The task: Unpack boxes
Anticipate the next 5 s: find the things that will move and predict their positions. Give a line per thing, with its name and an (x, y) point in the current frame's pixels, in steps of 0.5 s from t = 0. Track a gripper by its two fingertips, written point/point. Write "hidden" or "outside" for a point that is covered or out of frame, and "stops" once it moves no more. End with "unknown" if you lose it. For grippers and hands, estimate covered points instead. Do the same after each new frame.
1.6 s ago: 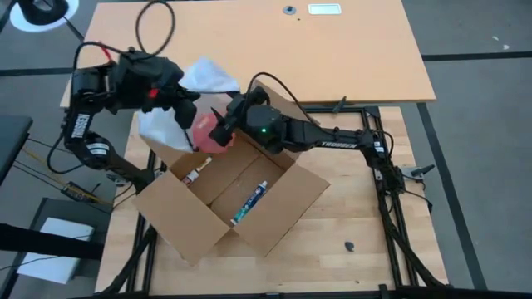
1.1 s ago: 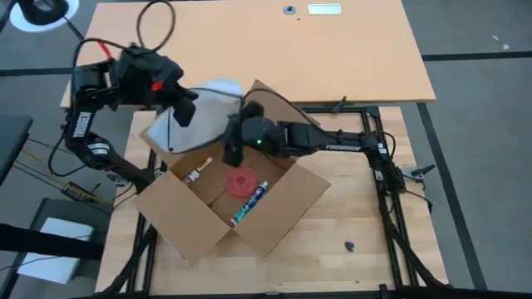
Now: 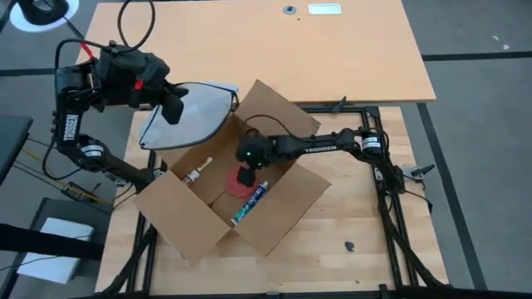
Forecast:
cardboard box: (234, 172) (240, 171) stops
white mesh zipper bag: (189, 115) (188, 115) (188, 115) (188, 115) (193, 115) (213, 124) (238, 137) (242, 138) (241, 136) (241, 135) (243, 131)
pink round sponge: (242, 182) (250, 180) (255, 176) (249, 164) (248, 151) (273, 145) (259, 122) (246, 124) (246, 130) stops
blue-green toothpaste tube: (249, 203) (258, 201) (265, 199) stops
small white bottle: (190, 178) (197, 178) (203, 178) stops
thin yellow tube with white cap: (204, 164) (210, 164) (214, 164) stops
robot's left gripper: (189, 91)/(189, 92) (188, 91)/(188, 91) (188, 90)/(188, 90) (188, 90)/(188, 90) (189, 86)/(189, 86) (214, 103)/(214, 103) (250, 120)/(250, 120) (248, 117)/(248, 117) stops
robot's right gripper: (238, 172)/(245, 159) (248, 177)/(253, 164) (258, 174)/(263, 166) (243, 158)/(247, 148) (246, 144)/(249, 131) (274, 136)/(277, 120) (248, 103)/(257, 87) (244, 113)/(250, 99) (249, 125)/(255, 110) (250, 125)/(260, 103) (260, 155)/(259, 131)

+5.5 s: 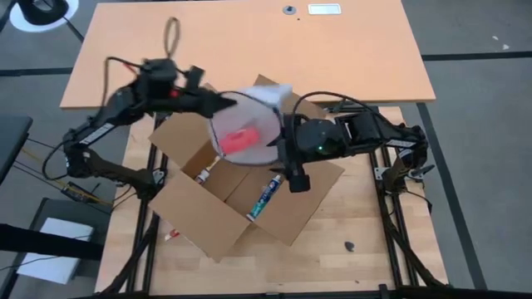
cardboard box: (244, 169) (244, 169) (244, 169) (244, 169) (244, 169) (244, 169) (246, 169) (250, 170) (259, 172) (261, 175) (269, 179)
white mesh zipper bag: (248, 125) (225, 105) (216, 115) (214, 120) (210, 115) stops
pink round sponge: (239, 140) (222, 120) (217, 125) (217, 132) (212, 125) (204, 119) stops
blue-green toothpaste tube: (264, 198) (264, 198) (264, 198) (264, 198) (264, 198) (264, 198) (266, 198) (270, 200) (283, 201) (286, 204) (294, 208)
small white bottle: (202, 177) (202, 177) (202, 177) (202, 177) (202, 177) (202, 177) (204, 177) (209, 177) (217, 181) (217, 185) (224, 190)
thin yellow tube with white cap: (214, 163) (214, 163) (214, 163) (214, 163) (214, 163) (214, 163) (216, 163) (220, 164) (227, 166) (228, 170) (234, 174)
robot's left gripper: (237, 102)/(237, 102) (196, 76)/(196, 76) (202, 87)/(202, 87) (198, 95)/(198, 95) (199, 93)/(199, 93) (191, 81)/(192, 81) stops
robot's right gripper: (270, 168)/(268, 146) (261, 159)/(262, 140) (251, 162)/(257, 147) (242, 174)/(246, 160) (260, 155)/(262, 138) (266, 185)/(269, 172) (273, 196)/(273, 183) (273, 195)/(276, 183) (281, 194)/(278, 181) (286, 195)/(287, 181) (303, 204)/(309, 191)

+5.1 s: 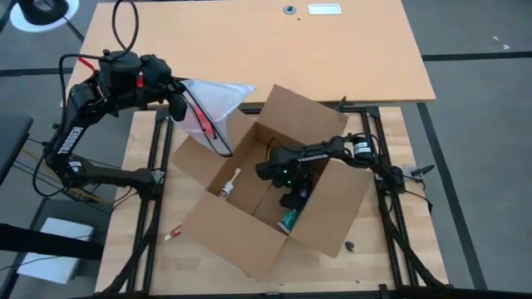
cardboard box: (271, 180) (259, 179) (247, 177) (235, 176) (232, 177) (232, 177) (254, 174) (261, 176) stops
white mesh zipper bag: (209, 115) (210, 115) (211, 116) (212, 116) (212, 116) (212, 116) (212, 117) (223, 128) (236, 139) (251, 150) (262, 158)
pink round sponge: (204, 122) (203, 123) (203, 125) (203, 126) (203, 126) (203, 126) (205, 130) (217, 139) (232, 147) (249, 155) (256, 166)
blue-green toothpaste tube: (296, 208) (284, 207) (272, 205) (260, 203) (251, 201) (252, 201) (264, 183) (261, 161) (257, 151) stops
small white bottle: (226, 191) (216, 191) (206, 191) (196, 191) (194, 193) (194, 193) (223, 204) (235, 212) (243, 217) stops
thin yellow tube with white cap: (235, 175) (225, 175) (215, 174) (205, 174) (203, 175) (203, 175) (221, 189) (229, 197) (234, 202) stops
robot's left gripper: (194, 82)/(194, 82) (194, 82)/(194, 82) (194, 83)/(194, 83) (194, 83)/(195, 84) (194, 83)/(194, 84) (194, 84)/(194, 84) (194, 84)/(195, 84) (202, 88)/(202, 88) (238, 103)/(238, 103) (255, 116)/(256, 116) (257, 127)/(257, 127)
robot's right gripper: (303, 205)/(310, 192) (264, 187)/(269, 173) (276, 188)/(281, 175) (264, 196)/(270, 183) (247, 183)/(258, 175) (245, 189)/(256, 181) (246, 168)/(247, 167) (249, 146)/(249, 145) (246, 139)/(246, 138) (245, 140)/(245, 139) (252, 145)/(251, 144)

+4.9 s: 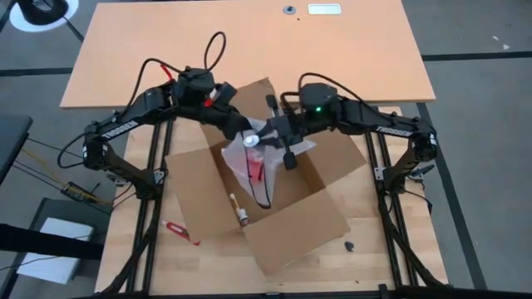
white mesh zipper bag: (262, 159) (261, 151) (258, 148) (255, 146) (253, 145) (254, 144) (254, 143) (257, 143) (266, 146) (274, 149) (280, 153)
pink round sponge: (255, 169) (259, 153) (259, 148) (257, 144) (257, 142) (256, 142) (257, 142) (261, 144) (268, 150) (275, 156) (282, 160)
blue-green toothpaste tube: (254, 153) (267, 154) (269, 157) (269, 159) (268, 161) (266, 161) (267, 161) (269, 163) (273, 168) (277, 174) (282, 177)
robot's left gripper: (257, 126)/(257, 126) (258, 126)/(259, 127) (261, 125)/(261, 125) (257, 122)/(258, 123) (256, 122)/(256, 123) (256, 122)/(256, 123) (256, 123)/(256, 123) (256, 123)/(256, 124) (256, 143)/(256, 144) (260, 167)/(261, 167) (273, 169)/(273, 169)
robot's right gripper: (249, 142)/(248, 140) (254, 142)/(254, 141) (251, 140)/(253, 137) (253, 141)/(257, 130) (279, 155)/(283, 144) (282, 174)/(286, 164) (273, 168)/(279, 160) (277, 161)/(278, 160) (288, 162)/(288, 161) (288, 151)/(288, 151) (296, 161)/(296, 161)

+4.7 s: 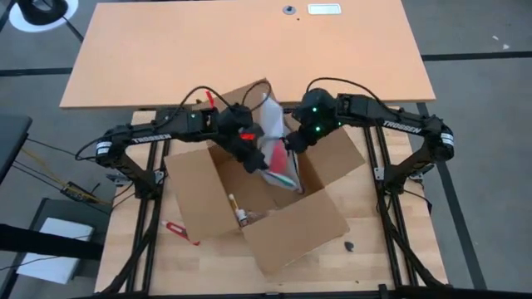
white mesh zipper bag: (278, 150) (282, 154) (285, 157) (272, 172) (269, 177) stops
pink round sponge: (278, 158) (284, 161) (286, 163) (273, 173) (269, 176) stops
blue-green toothpaste tube: (278, 176) (285, 177) (288, 179) (273, 192) (269, 197) (269, 197) (269, 197) (269, 197) (271, 198) stops
robot's left gripper: (268, 168)/(269, 168) (274, 165)/(274, 165) (279, 159)/(279, 159) (265, 159)/(264, 159) (272, 140)/(271, 142) (243, 161)/(246, 165) (233, 181)/(238, 189) (232, 193)/(235, 202) (230, 200)/(234, 209) (232, 202)/(236, 211) (236, 195)/(234, 204)
robot's right gripper: (287, 149)/(287, 149) (301, 160)/(301, 160) (298, 153)/(300, 153) (301, 141)/(304, 136) (303, 139)/(306, 134) (308, 141)/(308, 133) (311, 141)/(312, 134) stops

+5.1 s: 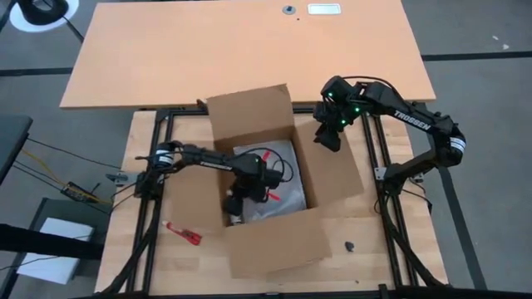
pink round sponge: (271, 178) (268, 180) (267, 182) (268, 183) (265, 184) (278, 180) (276, 178) (273, 173) (276, 169) stops
blue-green toothpaste tube: (271, 201) (266, 205) (264, 206) (264, 206) (261, 207) (273, 205) (273, 203) (271, 200) (273, 196) stops
small white bottle: (235, 218) (226, 218) (223, 218) (222, 218) (219, 219) (230, 213) (231, 216) (230, 217) (231, 213) stops
thin yellow tube with white cap: (229, 199) (223, 199) (221, 199) (220, 200) (217, 202) hidden hidden (232, 200) hidden hidden (270, 110)
robot's left gripper: (237, 194)/(233, 204) (230, 197)/(225, 204) (219, 201)/(220, 209) (220, 193)/(222, 207) (210, 198)/(210, 211) (228, 190)/(230, 203) (232, 192)/(239, 203) (229, 195)/(238, 204) (236, 194)/(238, 197) (254, 178)/(257, 181) (275, 116)/(277, 120)
robot's right gripper: (315, 142)/(316, 135) (315, 142)/(316, 135) (314, 141)/(315, 135) (314, 141)/(315, 135) (313, 140)/(314, 134) (312, 140)/(313, 133) (313, 140)/(314, 134) (314, 142)/(315, 136) (314, 140)/(316, 133) (311, 127)/(312, 119) (292, 110)/(292, 104)

